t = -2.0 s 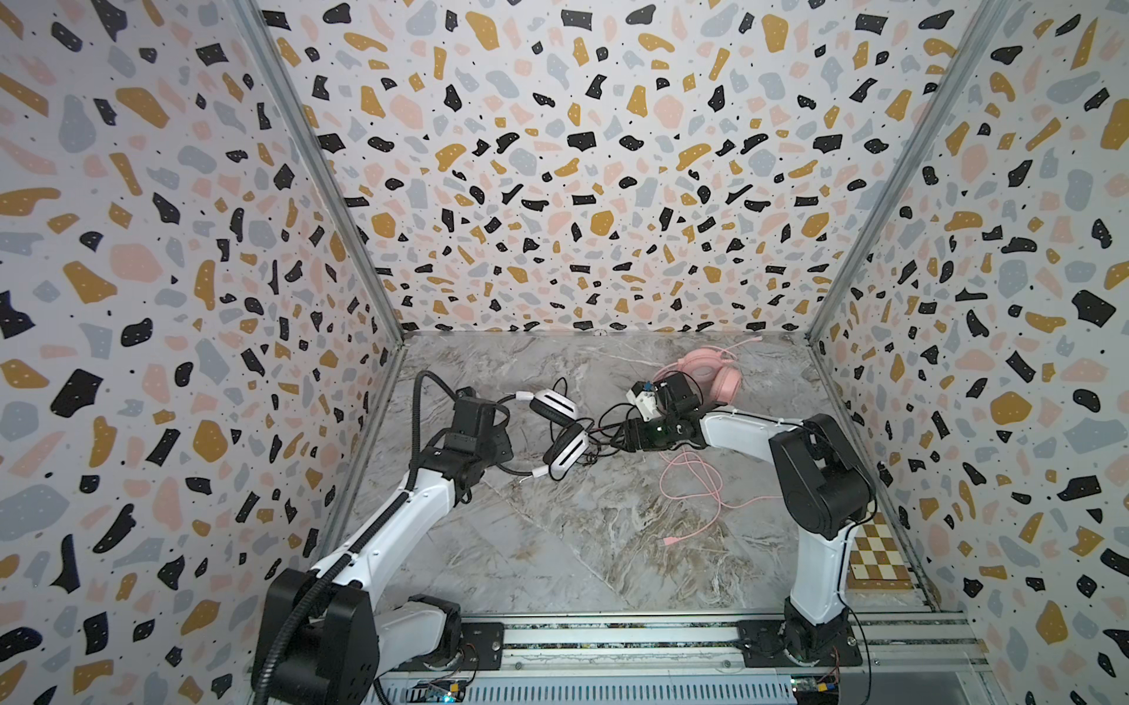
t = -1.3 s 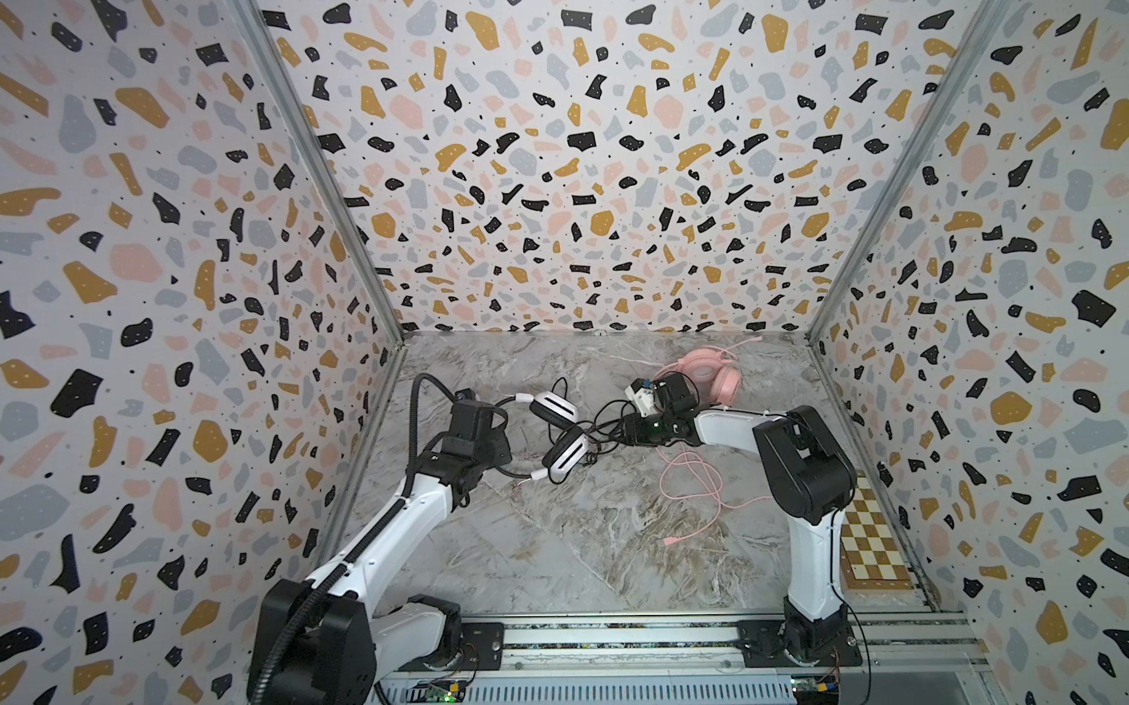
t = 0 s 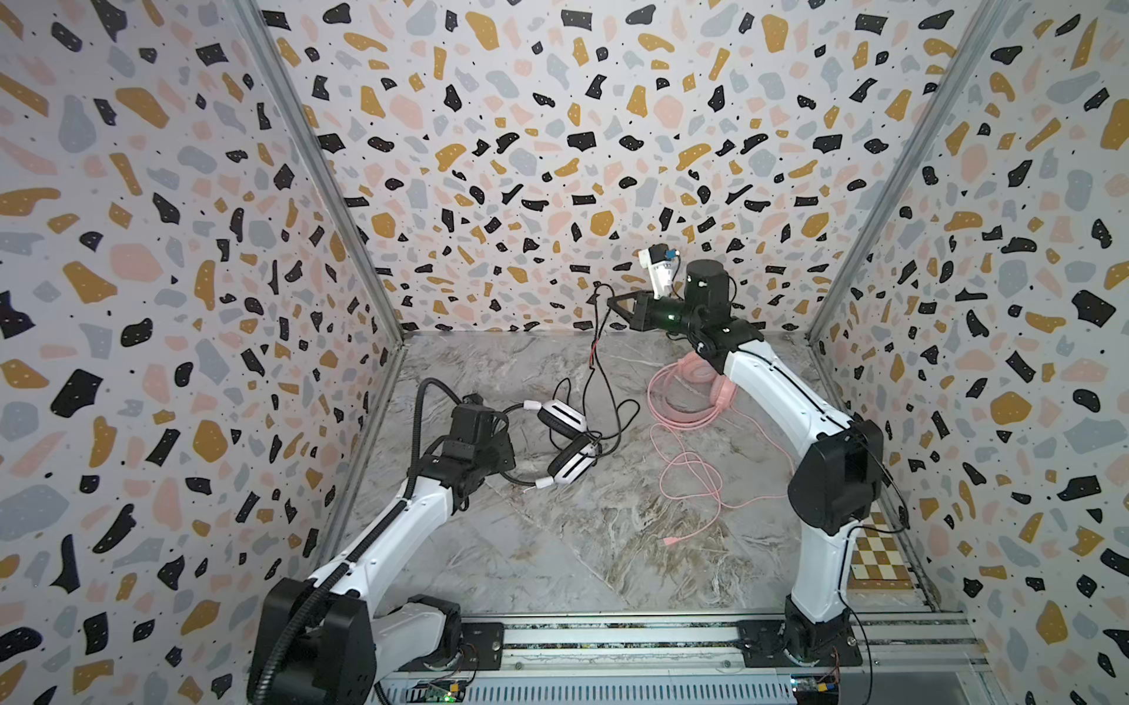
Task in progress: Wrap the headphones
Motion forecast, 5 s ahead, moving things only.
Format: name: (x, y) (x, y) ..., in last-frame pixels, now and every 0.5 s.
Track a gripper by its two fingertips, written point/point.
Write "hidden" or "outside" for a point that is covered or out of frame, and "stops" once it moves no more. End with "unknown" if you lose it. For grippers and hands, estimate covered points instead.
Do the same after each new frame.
white and black wired headphones: (556, 442) (540, 421) (557, 428) (574, 434) (588, 443) (594, 455) (594, 456) (572, 433) (552, 420) (538, 409) (522, 390)
robot's left gripper: (502, 445)/(503, 445) (484, 430)/(485, 430) (519, 404)/(519, 404) (536, 428)/(536, 427) (543, 440)/(543, 440) (554, 450)/(554, 450) (549, 453)/(550, 453) (520, 432)/(521, 432) (489, 410)/(489, 409) (476, 410)/(476, 410) (456, 402)/(456, 402)
robot's right gripper: (608, 303)/(608, 303) (609, 374)/(610, 374) (623, 379)/(623, 379) (650, 357)/(650, 357) (661, 343)/(661, 343) (610, 333)/(611, 333) (593, 346)/(594, 346) (592, 432)/(592, 431) (618, 425)/(619, 425) (625, 416)/(625, 416) (625, 426)/(626, 426)

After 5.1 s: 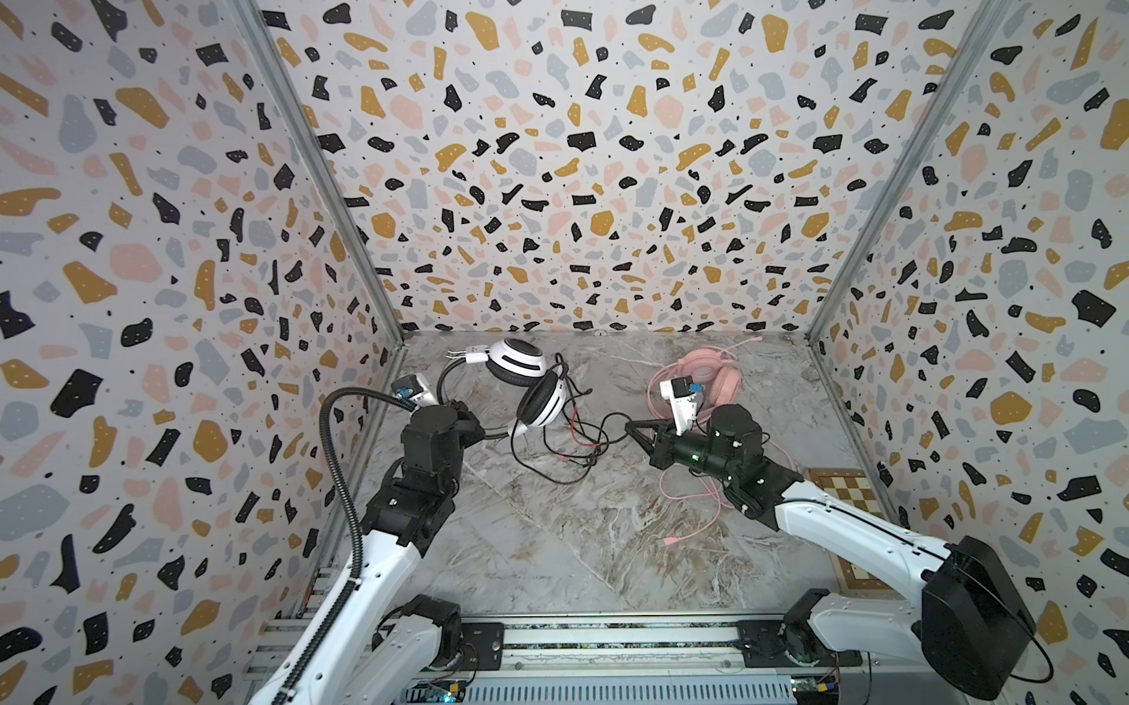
white and black wired headphones: (520, 388) (528, 397) (535, 403) (542, 402) (545, 403) (553, 410) (564, 424) (576, 440) (588, 456) (560, 421) (520, 385)
robot's left gripper: (454, 401)/(454, 401) (465, 399)/(465, 398) (474, 398)/(475, 398) (481, 397)/(481, 397) (484, 397)/(485, 397) (487, 399)/(488, 399) (527, 415)/(528, 415) (535, 455)/(536, 455) (543, 454)/(544, 454) (511, 425)/(512, 425) (461, 405)/(461, 404)
robot's right gripper: (625, 426)/(626, 426) (631, 410)/(635, 408) (647, 411)/(658, 410) (611, 445)/(608, 427) (587, 445)/(582, 435) (614, 414)/(614, 413) (616, 302)/(617, 302) (613, 249)/(613, 249) (602, 245)/(602, 245) (616, 311)/(616, 310) (609, 420)/(610, 419)

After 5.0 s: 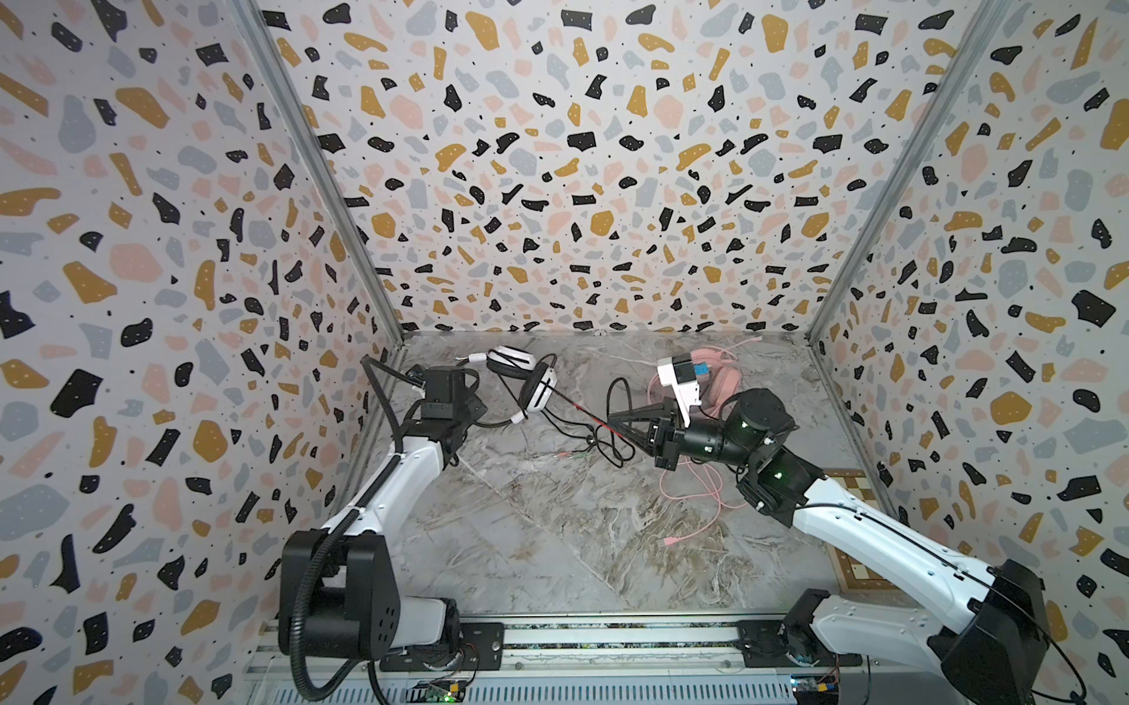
white and black wired headphones: (517, 382) (510, 337) (534, 339) (564, 369) (598, 416) (617, 442) (610, 464) (596, 496) (588, 517) stops
robot's left gripper: (461, 403)/(461, 403) (467, 365)/(467, 365) (495, 354)/(495, 353) (532, 385)/(532, 385) (560, 420)/(561, 420) (574, 421)/(575, 421) (564, 462)/(565, 462) (552, 467)/(552, 467) (535, 514)/(535, 514) stops
robot's right gripper: (607, 424)/(608, 423) (592, 449)/(592, 448) (612, 416)/(612, 416) (649, 365)/(649, 365) (615, 343)/(615, 343) (590, 347)/(590, 347) (613, 335)/(613, 331) (639, 346)/(647, 344) (611, 418)/(628, 413) (596, 448)/(611, 440) (599, 456)/(605, 452)

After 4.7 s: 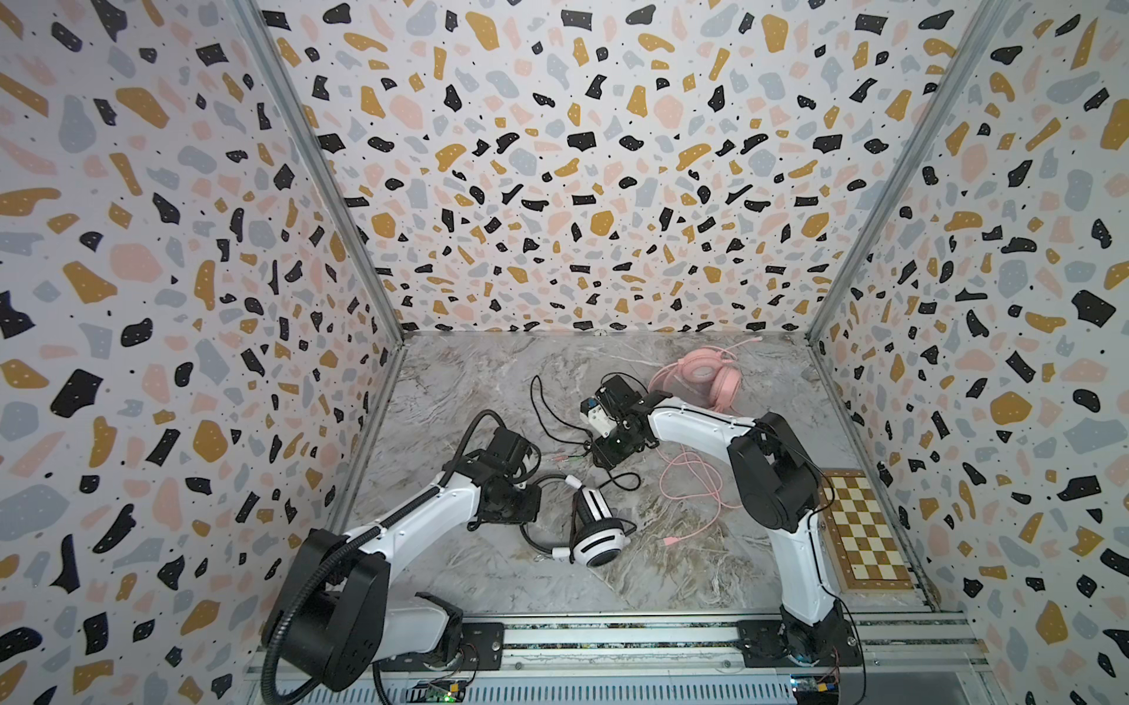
white and black wired headphones: (587, 522) (587, 520) (588, 516) (589, 498) (573, 450) (545, 396) (520, 367) (505, 339) (544, 350) (564, 360) (589, 388)
robot's left gripper: (536, 510)/(537, 510) (536, 509)/(537, 509) (536, 508)/(536, 508) (541, 496)/(541, 496) (522, 460)/(522, 460) (488, 406)/(488, 406) (463, 382)/(464, 382) (465, 360)/(465, 360) (511, 365)/(512, 365) (519, 362)/(520, 362) (543, 381)/(543, 381)
robot's right gripper: (593, 461)/(608, 452) (609, 445)/(610, 444) (603, 340)/(603, 340) (589, 328)/(589, 328) (573, 436)/(574, 435) (591, 447)/(591, 446) (625, 413)/(626, 413) (586, 423)/(587, 423) (560, 416)/(560, 415) (620, 385)/(621, 385) (628, 381)/(629, 380)

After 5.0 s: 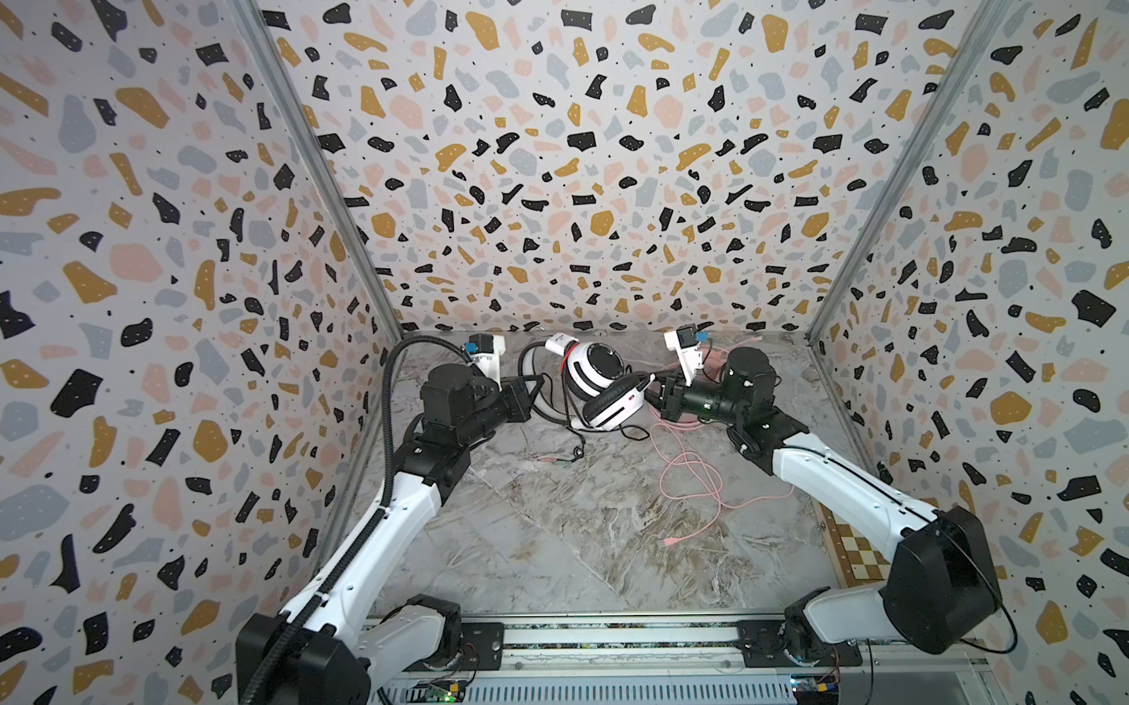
white and black wired headphones: (589, 386) (591, 416) (587, 426) (582, 435) (580, 440) (576, 451) (569, 460) (562, 431) (553, 375) (544, 349) (551, 376)
robot's left gripper: (542, 378)/(542, 378) (546, 400)/(546, 400) (543, 414)/(543, 414) (538, 417)/(539, 417) (537, 415)/(537, 415) (539, 436)/(539, 436) (517, 452)/(518, 452) (511, 430)/(511, 430) (502, 365)/(502, 365) (479, 348)/(480, 347) (492, 370)/(492, 370)
robot's right gripper: (630, 380)/(630, 380) (616, 409)/(617, 407) (634, 420)/(644, 417) (608, 458)/(624, 450) (617, 456)/(618, 455) (611, 317)/(611, 317) (613, 284)/(614, 284) (649, 316)/(650, 316) (625, 359)/(626, 359) (633, 356)/(634, 356) (688, 332)/(689, 332)

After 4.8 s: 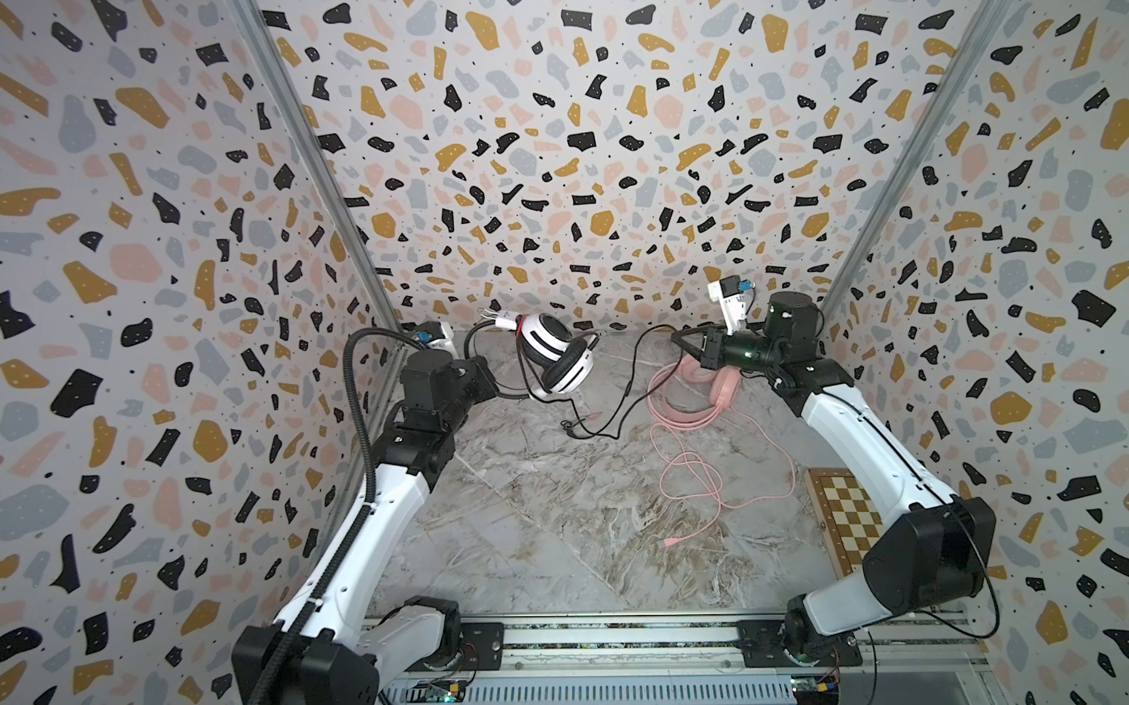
white and black wired headphones: (545, 356) (561, 407) (583, 458) (607, 483) (606, 472) (601, 464) (596, 459) (605, 466) (631, 478) (645, 489) (658, 506)
robot's left gripper: (484, 358)/(485, 358) (512, 393)/(513, 393) (537, 438)/(537, 438) (568, 462)/(568, 462) (556, 461)/(556, 461) (543, 436)/(544, 436) (545, 434)/(546, 434) (555, 463)/(555, 463) (576, 465)/(576, 465) (609, 466)/(609, 466) (603, 474)/(603, 474)
robot's right gripper: (671, 338)/(672, 337) (693, 322)/(693, 322) (646, 244)/(647, 244) (621, 252)/(621, 252) (596, 272)/(597, 271) (612, 358)/(612, 357) (596, 331)/(596, 330) (608, 259)/(608, 258) (582, 240)/(583, 240) (578, 235)/(578, 235) (575, 252)/(575, 251)

